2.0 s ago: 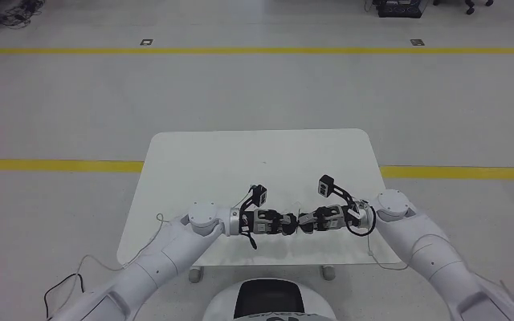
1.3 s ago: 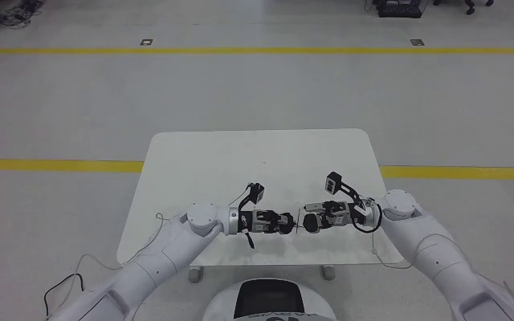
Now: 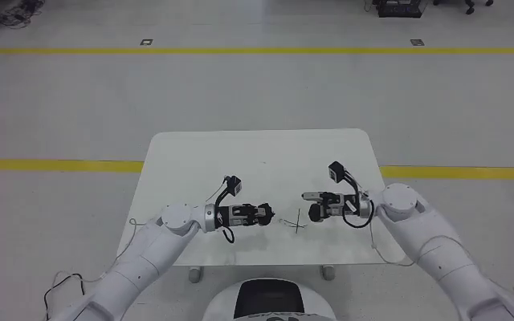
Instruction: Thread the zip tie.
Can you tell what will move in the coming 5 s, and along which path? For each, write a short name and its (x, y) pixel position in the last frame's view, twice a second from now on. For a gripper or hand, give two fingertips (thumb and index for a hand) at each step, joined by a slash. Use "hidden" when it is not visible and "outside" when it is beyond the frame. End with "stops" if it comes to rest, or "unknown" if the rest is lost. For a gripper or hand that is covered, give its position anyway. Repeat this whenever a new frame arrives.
hand on the right: (302, 196)/(310, 211) (300, 191)/(316, 192) (300, 193)/(315, 189) (300, 194)/(314, 190) (298, 201)/(307, 194) (297, 207)/(302, 198) (299, 215)/(302, 208) (298, 223)/(300, 215) (296, 224)/(298, 217) stops
robot's right gripper: (303, 195)/(310, 214) (299, 190)/(323, 189) (300, 193)/(324, 185) (299, 194)/(324, 185) (303, 199)/(326, 173) (296, 209)/(314, 177) (298, 218)/(314, 184) (297, 224)/(310, 188) (293, 226)/(305, 190) (293, 223)/(301, 198) (292, 223)/(299, 207)

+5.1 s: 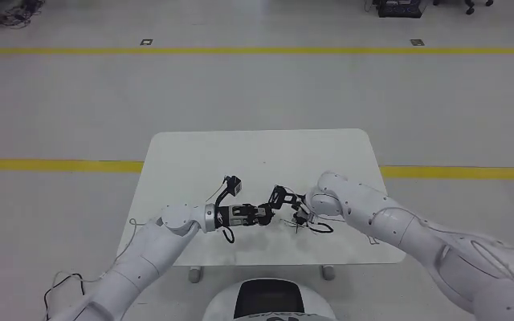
black zip tie: (293, 224) (293, 224) (293, 224) (293, 224) (293, 224) (293, 224) (293, 223) (293, 218) (292, 210) (291, 203) (293, 197)
hand on the right: (293, 222)/(296, 221) (292, 224)/(295, 223) (291, 225)/(294, 224) (290, 225)/(293, 224) (290, 225)/(293, 224) (290, 225)/(293, 224) (290, 224)/(293, 223) (290, 218)/(292, 217) (290, 210)/(292, 208) (291, 202)/(292, 199) (293, 197)/(294, 193)
robot's right gripper: (293, 223)/(298, 209) (291, 227)/(296, 214) (291, 227)/(295, 217) (291, 224)/(294, 218) (291, 223)/(293, 219) (290, 224)/(293, 219) (291, 222)/(292, 222) (290, 215)/(291, 215) (295, 207)/(295, 207) (298, 208)/(299, 208) (295, 202)/(295, 201)

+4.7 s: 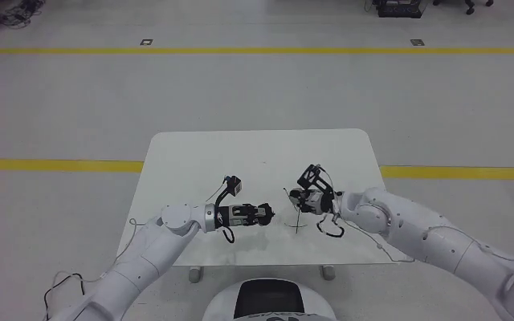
black zip tie: (291, 200) (294, 195) (298, 191) (301, 186) (298, 182) (298, 183) (301, 188) (303, 193) (305, 198) (302, 199) (299, 201)
black zip tie: (267, 214) (267, 214) (267, 214) (267, 214) (267, 214) (268, 215) (275, 216) (278, 215) (281, 213) stops
hand on the left: (265, 212)/(272, 213) (265, 212)/(272, 213) (265, 212)/(272, 213) (265, 212)/(272, 213) (265, 212)/(272, 213) (267, 212)/(274, 214) (274, 214)/(281, 215) (277, 213)/(283, 213) (280, 212)/(286, 211) stops
hand on the right: (291, 199)/(292, 195) (294, 195)/(296, 192) (298, 192)/(300, 188) (300, 187)/(303, 184) (298, 182)/(301, 179) (298, 183)/(302, 180) (300, 189)/(304, 186) (302, 194)/(306, 191) (304, 199)/(308, 196) (302, 200)/(305, 197) (299, 201)/(303, 198)
robot's left gripper: (272, 213)/(272, 212) (272, 213)/(272, 212) (272, 213)/(272, 212) (272, 213)/(272, 212) (272, 213)/(272, 212) (272, 213)/(272, 212) (283, 216)/(283, 215) (287, 211)/(287, 211) stops
robot's right gripper: (289, 198)/(289, 198) (298, 208)/(298, 208) (298, 206)/(298, 206) (298, 180)/(298, 180) (297, 180)/(298, 180) (297, 180)/(298, 180) (302, 190)/(302, 190) (308, 198)/(308, 198) (306, 198)/(306, 198) (302, 197)/(302, 197) (298, 199)/(299, 199)

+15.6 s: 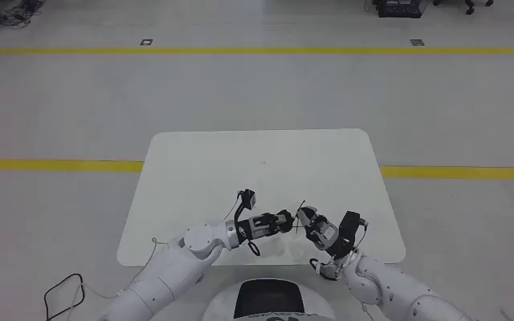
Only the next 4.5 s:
black zip tie: (298, 212) (296, 214) (290, 212) (289, 216) (286, 218) (280, 214) stops
black zip tie: (286, 221) (286, 221) (281, 217) (280, 222) (278, 224) (273, 221) (268, 218) (269, 219) stops
hand on the left: (285, 218)/(292, 218) (285, 218)/(292, 218) (280, 214)/(287, 215) (278, 219)/(285, 220) (274, 221)/(282, 222) (269, 219)/(278, 219) (264, 216)/(273, 216) (265, 216)/(274, 216) stops
hand on the right: (298, 211)/(301, 209) (296, 213)/(300, 210) (299, 220)/(314, 204) (295, 222)/(311, 208) (293, 220)/(309, 209) (296, 213)/(310, 207) (298, 206)/(311, 204) (308, 211)/(309, 215) (315, 216)/(308, 225) (312, 219)/(304, 229)
robot's left gripper: (292, 218)/(292, 217) (291, 218)/(291, 218) (287, 213)/(287, 213) (286, 215)/(286, 215) (285, 223)/(285, 223) (278, 216)/(278, 215) (273, 215)/(273, 215) (273, 215)/(273, 215) (275, 216)/(275, 216) (281, 218)/(281, 217)
robot's right gripper: (297, 209)/(298, 209) (295, 211)/(295, 211) (299, 221)/(315, 200) (297, 227)/(318, 201) (292, 225)/(310, 206) (295, 210)/(310, 201) (298, 207)/(309, 208) (305, 210)/(306, 218) (315, 218)/(306, 230) (315, 216)/(303, 233)

